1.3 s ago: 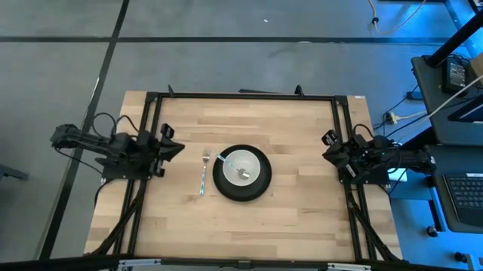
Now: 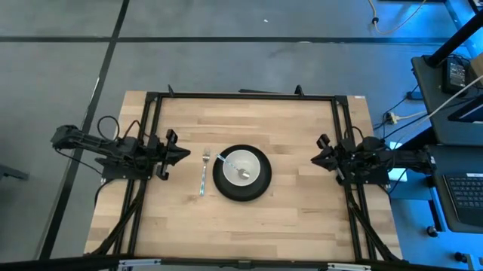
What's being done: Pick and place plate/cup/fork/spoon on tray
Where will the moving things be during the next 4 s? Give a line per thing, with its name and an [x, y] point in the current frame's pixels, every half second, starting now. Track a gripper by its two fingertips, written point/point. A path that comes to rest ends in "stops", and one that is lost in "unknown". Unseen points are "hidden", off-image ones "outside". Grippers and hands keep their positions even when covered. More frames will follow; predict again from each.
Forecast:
robot's left gripper: [190, 153]/[190, 153] [188, 152]/[188, 153] [177, 145]/[177, 146] stops

